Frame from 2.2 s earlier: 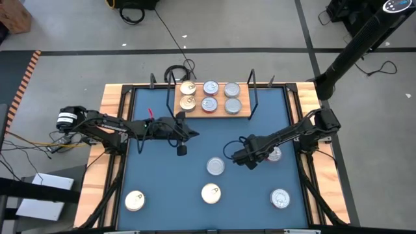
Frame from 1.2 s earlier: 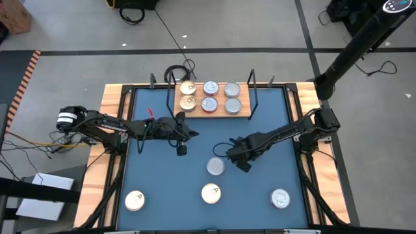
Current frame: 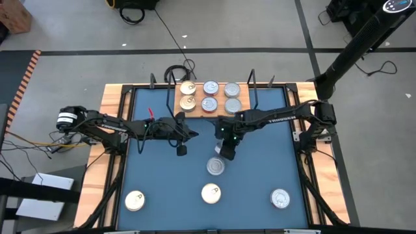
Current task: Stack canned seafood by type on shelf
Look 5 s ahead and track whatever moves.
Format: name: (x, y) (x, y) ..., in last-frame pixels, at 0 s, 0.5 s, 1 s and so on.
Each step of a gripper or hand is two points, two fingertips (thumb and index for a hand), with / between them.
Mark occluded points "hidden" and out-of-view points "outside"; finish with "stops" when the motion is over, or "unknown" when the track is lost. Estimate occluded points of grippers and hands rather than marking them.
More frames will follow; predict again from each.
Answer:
red-labelled silver can: (223, 148) (226, 139) (224, 144) (224, 145) (224, 144) (222, 142) (221, 141) (218, 142) (216, 143) (213, 144) (212, 147)
robot's left gripper: (199, 134)/(199, 135) (198, 134)/(198, 135) (198, 134)/(198, 135) (198, 135)/(198, 135) (198, 135)/(198, 135) (198, 135)/(198, 135) (198, 135)/(198, 135) (198, 135)/(198, 135) (197, 135)/(197, 136) (197, 135)/(197, 136) (200, 144)/(200, 144)
robot's right gripper: (224, 152)/(224, 152) (226, 141)/(226, 141) (224, 143)/(224, 143) (225, 146)/(225, 146) (225, 139)/(225, 138) (221, 137)/(224, 130) (221, 146)/(225, 135) (220, 146)/(225, 135) (222, 143)/(225, 136) (219, 139)/(220, 136) (220, 144)/(219, 137)

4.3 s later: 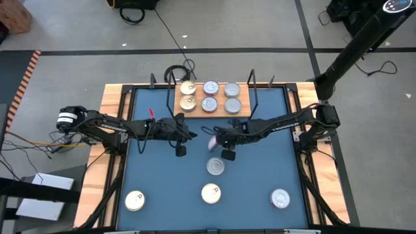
robot's left gripper: (197, 135)/(197, 136) (197, 136)/(197, 136) (205, 145)/(205, 145) (211, 145)/(211, 146) (214, 144)/(214, 144) (214, 143)/(214, 144) (214, 143)/(214, 143) (214, 142)/(214, 142) (209, 138)/(209, 138) stops
robot's right gripper: (222, 142)/(223, 138) (218, 141)/(218, 137) (221, 148)/(220, 141) (222, 148)/(220, 141) (220, 153)/(218, 144) (218, 153)/(216, 141) (217, 152)/(216, 143) (217, 152)/(215, 144) (216, 153)/(215, 143) (215, 150)/(216, 139) (215, 148)/(215, 141)

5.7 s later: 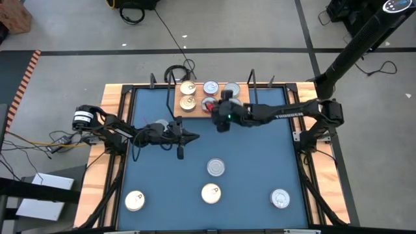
red-labelled silver can: (213, 107) (211, 89) stops
human hand: outside (234, 231)/(236, 225) (237, 220)/(239, 213) (237, 222)/(234, 206) (239, 222)/(236, 205) (239, 220)/(236, 205) (240, 221)/(240, 209) (240, 222)/(243, 213) outside outside outside
robot's right gripper: (214, 111)/(214, 105) (209, 92)/(209, 87) (211, 86)/(212, 81) (213, 89)/(213, 82) (215, 90)/(215, 81) (215, 90)/(215, 80) (217, 90)/(217, 81) (218, 89)/(217, 80) (224, 100)/(224, 99) (231, 108)/(231, 108) (229, 108)/(229, 108)

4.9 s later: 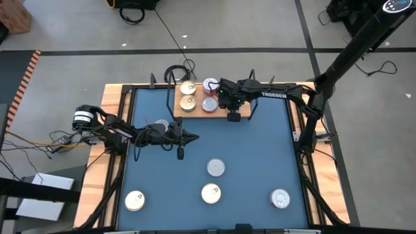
gold pull-tab can: (135, 201) (135, 201) (135, 201) (135, 201) (135, 201) (135, 201) (135, 201) (136, 203) (148, 201) (162, 189) (167, 183)
robot's left gripper: (199, 137)/(199, 137) (199, 137)/(199, 137) (189, 147)/(189, 147) (168, 170)/(167, 171) (150, 186)/(149, 189) (143, 191)/(143, 194) (138, 191)/(138, 194) (140, 192)/(139, 195) (148, 192)/(148, 192) (161, 179)/(161, 179) (180, 164)/(180, 164)
robot's right gripper: (229, 108)/(229, 108) (226, 108)/(226, 108) (222, 119)/(222, 119) (221, 128)/(221, 128) stops

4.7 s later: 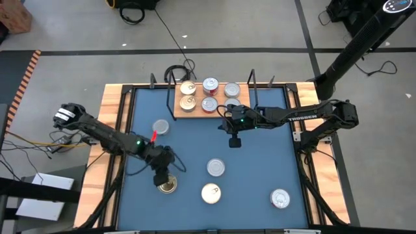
gold pull-tab can: (167, 183) (167, 183) (168, 183) (168, 183) (169, 183) (169, 183) (169, 183) (170, 180) (174, 171) stops
robot's left gripper: (169, 173)/(169, 173) (182, 163)/(182, 163) (170, 179)/(170, 180) (167, 184)/(166, 187) (166, 187)/(165, 191) (167, 186)/(166, 188) (168, 184)/(168, 184) (171, 180)/(171, 180) (176, 170)/(176, 170) (175, 171)/(175, 171) (173, 174)/(173, 174)

